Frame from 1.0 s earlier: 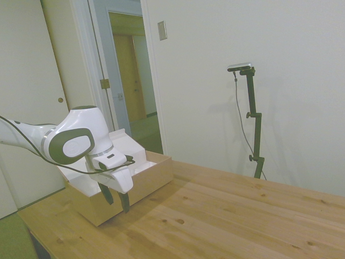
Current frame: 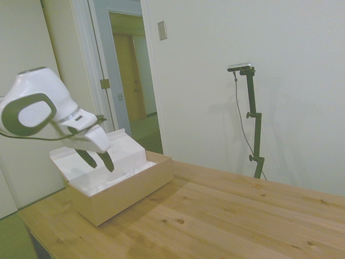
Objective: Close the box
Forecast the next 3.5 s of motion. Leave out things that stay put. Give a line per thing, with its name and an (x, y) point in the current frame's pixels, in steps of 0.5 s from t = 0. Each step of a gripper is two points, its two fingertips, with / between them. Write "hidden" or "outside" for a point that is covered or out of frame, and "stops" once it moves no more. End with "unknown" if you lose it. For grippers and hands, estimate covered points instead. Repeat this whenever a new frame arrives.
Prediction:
gripper: (112, 171)/(96, 167) (84, 132)/(67, 135) (73, 121)/(57, 127) (73, 134)/(59, 141) (72, 142)/(60, 150) (94, 133)/(83, 141) (100, 124)/(89, 131) (130, 145)/(116, 151)

